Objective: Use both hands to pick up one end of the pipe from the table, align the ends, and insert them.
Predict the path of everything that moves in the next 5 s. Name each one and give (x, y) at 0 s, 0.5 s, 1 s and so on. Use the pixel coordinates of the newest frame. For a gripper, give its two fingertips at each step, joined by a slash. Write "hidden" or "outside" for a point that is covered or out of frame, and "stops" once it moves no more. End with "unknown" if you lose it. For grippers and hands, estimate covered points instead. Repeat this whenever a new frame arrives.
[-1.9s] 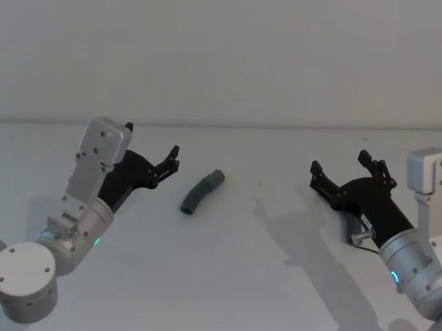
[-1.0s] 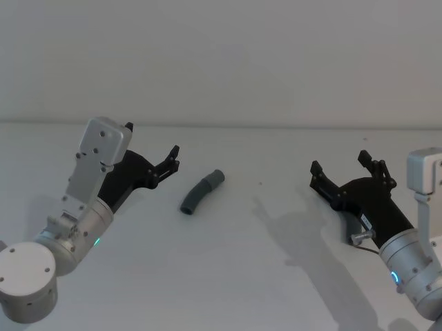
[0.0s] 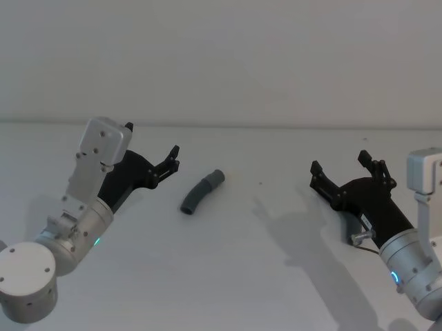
robot's left gripper: (133, 126)/(176, 150) (138, 128)/(180, 153) (153, 135)/(190, 164) (162, 142)/(198, 168) (172, 150)/(207, 174) (176, 160)/(210, 182) (178, 165)/(212, 186) (182, 168)/(215, 190) (186, 167)/(218, 189) (193, 164)/(224, 186) (195, 167)/(226, 189)

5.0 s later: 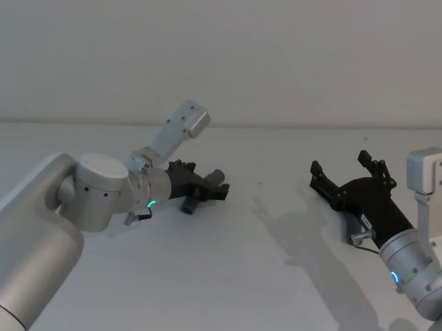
robot's left gripper: (195, 167)/(226, 189) (195, 168)/(225, 190) (198, 170)/(228, 192) (198, 171)/(228, 194) (202, 174)/(225, 192) (202, 176)/(223, 191) (203, 177)/(221, 190) (205, 178)/(220, 189) stops
robot's right gripper: (315, 162)/(362, 151) (315, 162)/(362, 151) (315, 162)/(362, 151) (315, 162)/(362, 151) (315, 162)/(362, 151) (315, 162)/(362, 151) (315, 162)/(362, 151) (313, 164)/(359, 150) (322, 171)/(366, 156) (328, 180)/(369, 167) (326, 190)/(366, 177)

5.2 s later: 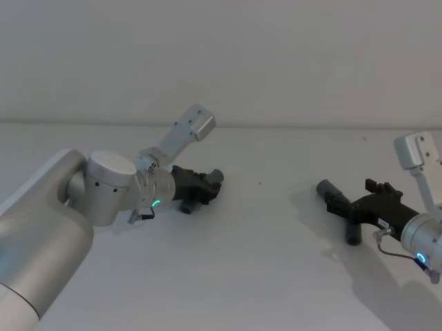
gray pipe with white connector: (204, 188) (204, 188) (204, 188) (204, 188) (204, 188) (204, 188) (204, 188) (204, 188) (205, 187) (207, 186) (217, 163)
gray pipe with wide socket: (343, 210) (343, 210) (343, 210) (343, 210) (343, 210) (343, 210) (343, 210) (344, 209) (348, 207) (352, 204) (371, 181)
robot's left gripper: (207, 180)/(217, 188) (207, 180)/(217, 188) (207, 180)/(217, 188) (206, 180)/(217, 188) (206, 180)/(217, 188) (207, 180)/(217, 188) (206, 180)/(217, 188) (206, 180)/(217, 188) (206, 180)/(217, 188) (210, 176)/(221, 185) (221, 153)/(231, 163)
robot's right gripper: (327, 194)/(366, 180) (332, 198)/(370, 187) (333, 201)/(372, 190) (334, 203)/(372, 193) (332, 204)/(371, 195) (330, 208)/(368, 198) (333, 207)/(360, 200) (342, 205)/(352, 203) (344, 205)/(350, 203) (353, 198)/(358, 197) (370, 176)/(375, 174)

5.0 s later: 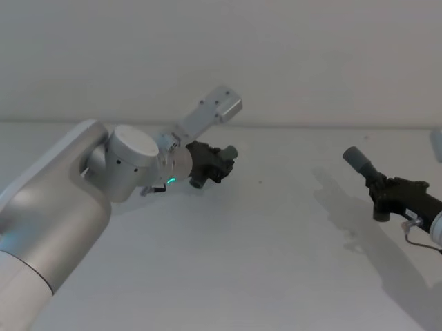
gray pipe with white connector: (217, 163) (221, 146) (221, 150) (221, 156) (222, 168) (223, 180) (223, 189) (224, 193) (227, 194) (232, 195) (236, 195)
gray pipe with wide socket: (371, 181) (376, 177) (370, 194) (364, 211) (359, 223) (353, 235) (348, 243) (343, 245) (336, 237) (334, 233) (330, 230)
robot's left gripper: (221, 153)/(231, 163) (228, 136)/(237, 147) (234, 135)/(241, 148) (230, 153)/(234, 167) (225, 168)/(227, 181) (235, 177)/(235, 192) (238, 186)/(238, 200) (238, 190)/(238, 205) (241, 191)/(241, 206) (247, 193)/(246, 207) (251, 193)/(250, 207)
robot's right gripper: (370, 176)/(375, 174) (374, 174)/(380, 171) (370, 190)/(374, 186) (365, 213)/(367, 207) (361, 235)/(363, 228) (355, 243)/(357, 236) (350, 246)/(351, 239) (344, 246)/(346, 239) (336, 238)/(338, 231) (335, 233)/(337, 227) (331, 230)/(333, 223)

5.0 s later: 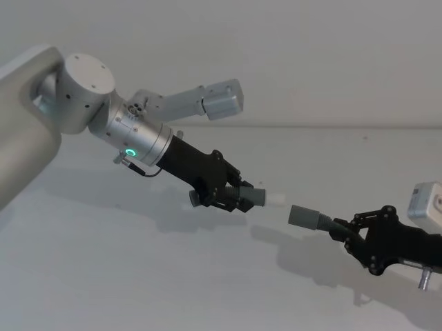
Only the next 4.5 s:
gray pipe with white connector: (236, 195) (240, 196) (239, 198) (235, 202) (234, 204) (235, 205) (238, 206) (241, 208) (241, 211) (241, 213)
robot's left gripper: (251, 193)/(250, 207) (254, 194)/(253, 207) (253, 196)/(253, 209) (250, 200)/(250, 214) (246, 202)/(246, 216) (248, 203)/(248, 217) (252, 204)/(252, 218) (254, 205)/(255, 220) (255, 209)/(255, 223) (254, 211)/(254, 225)

